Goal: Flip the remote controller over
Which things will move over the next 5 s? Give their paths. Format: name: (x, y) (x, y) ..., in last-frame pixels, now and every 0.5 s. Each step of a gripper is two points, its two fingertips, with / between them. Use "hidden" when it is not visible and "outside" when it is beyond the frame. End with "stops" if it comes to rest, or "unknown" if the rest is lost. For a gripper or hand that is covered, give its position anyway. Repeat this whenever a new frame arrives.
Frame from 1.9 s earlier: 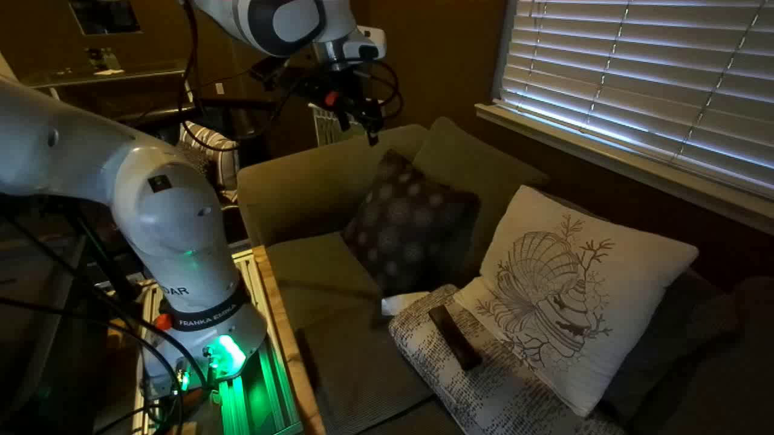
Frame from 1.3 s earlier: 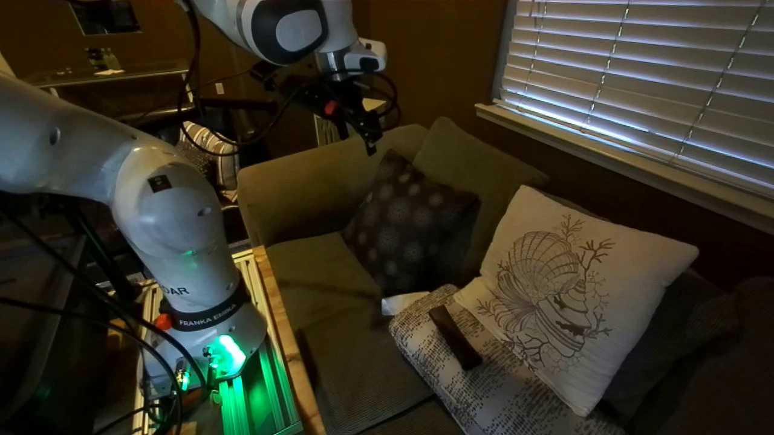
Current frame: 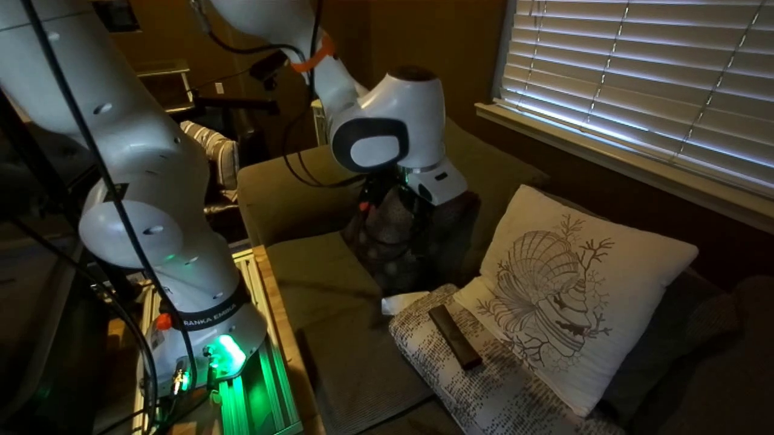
gripper: (424, 260)/(429, 231) (425, 265)/(432, 236) (425, 295)/(440, 266) (426, 312)/(443, 285) (428, 340)/(448, 313) (438, 353)/(458, 327) (438, 360)/(461, 336) (448, 362)/(472, 340) (453, 366)/(476, 345) (455, 367)/(479, 347) (459, 366)/(477, 352)

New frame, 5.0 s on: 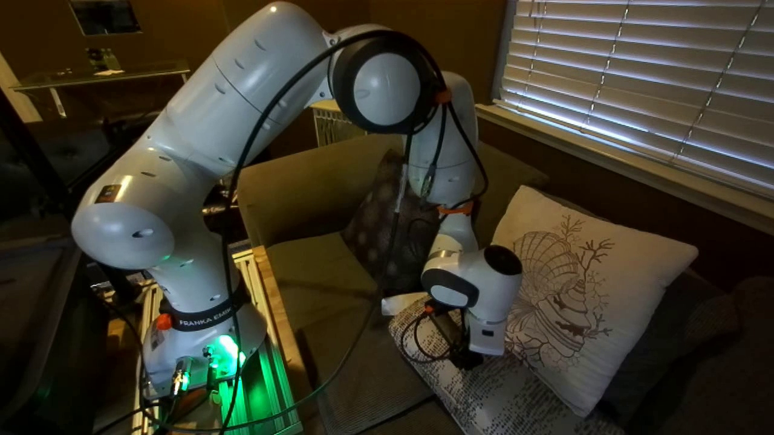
black remote controller: (455, 337) (453, 338) (453, 340) (457, 341) (473, 350) (493, 350) (513, 350) (526, 356) (536, 357) (536, 355) (531, 351)
gripper: (459, 366)/(477, 352) (460, 365)/(479, 351) (462, 364)/(477, 354) (465, 366)/(481, 356) (482, 376)/(500, 364) (520, 373)/(538, 361) (527, 361)/(544, 350) (541, 361)/(557, 350) (553, 354)/(567, 343) (550, 349)/(564, 339) (545, 340)/(558, 330)

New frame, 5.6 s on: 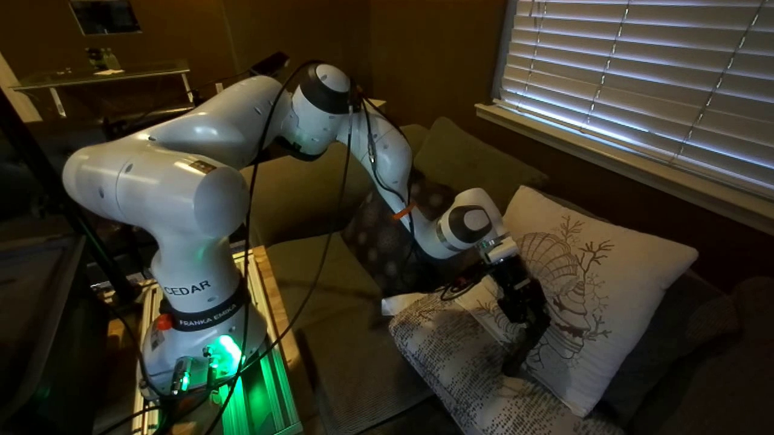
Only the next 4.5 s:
black remote controller: (526, 346) (516, 340) (505, 335) (494, 332) (482, 336) stops
gripper: (534, 333)/(545, 324) (519, 321)/(530, 313) (494, 310)/(506, 304) (469, 319)/(483, 313) (458, 310)/(482, 301) (458, 302)/(477, 288) (454, 309)/(463, 289) (467, 313)/(460, 289) (481, 309)/(458, 287) (504, 291)/(472, 276)

